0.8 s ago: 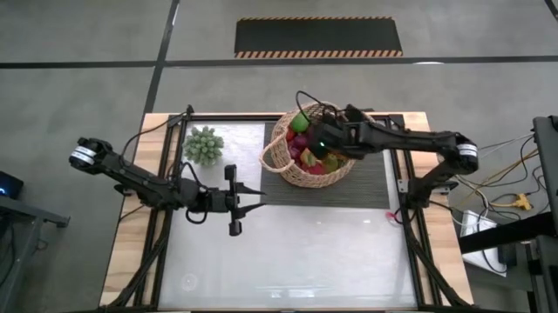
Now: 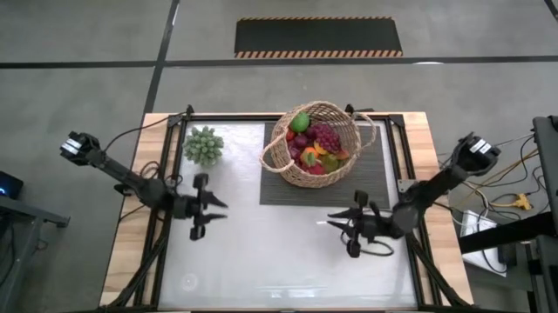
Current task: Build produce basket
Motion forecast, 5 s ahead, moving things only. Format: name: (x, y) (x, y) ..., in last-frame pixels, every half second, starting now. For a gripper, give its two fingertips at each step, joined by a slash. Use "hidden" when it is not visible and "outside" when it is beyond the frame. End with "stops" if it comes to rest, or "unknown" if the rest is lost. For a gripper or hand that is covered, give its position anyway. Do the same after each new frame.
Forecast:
robot's left gripper: (227, 210)/(227, 217) (227, 183)/(227, 190) (227, 181)/(228, 188) (227, 177)/(228, 183) (230, 176)/(232, 182) (236, 180)/(237, 187) (241, 188)/(242, 194) (242, 194)/(242, 200) (241, 197)/(241, 202) (246, 195)/(246, 201) (246, 195)/(246, 201)
robot's right gripper: (327, 221)/(328, 217) (333, 194)/(333, 193) (349, 177)/(350, 176) (355, 172)/(355, 171) (359, 179)/(359, 179) (361, 168)/(361, 167) (351, 185)/(351, 184) (351, 170)/(351, 170) stops

